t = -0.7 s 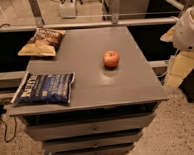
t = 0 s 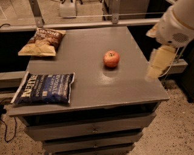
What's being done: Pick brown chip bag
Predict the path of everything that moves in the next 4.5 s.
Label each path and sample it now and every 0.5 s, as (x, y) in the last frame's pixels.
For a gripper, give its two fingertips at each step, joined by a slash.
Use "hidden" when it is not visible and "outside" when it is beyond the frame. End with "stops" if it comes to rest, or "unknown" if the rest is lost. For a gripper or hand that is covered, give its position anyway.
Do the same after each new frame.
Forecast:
robot gripper: (149, 80)/(147, 34) (123, 66)/(125, 25) (98, 52)/(103, 16) (81, 51)/(92, 18) (61, 49)/(75, 21) (46, 51)/(62, 27) (36, 53)/(51, 31) (31, 54)/(43, 36) (33, 48)/(39, 40) (35, 43)/(37, 40)

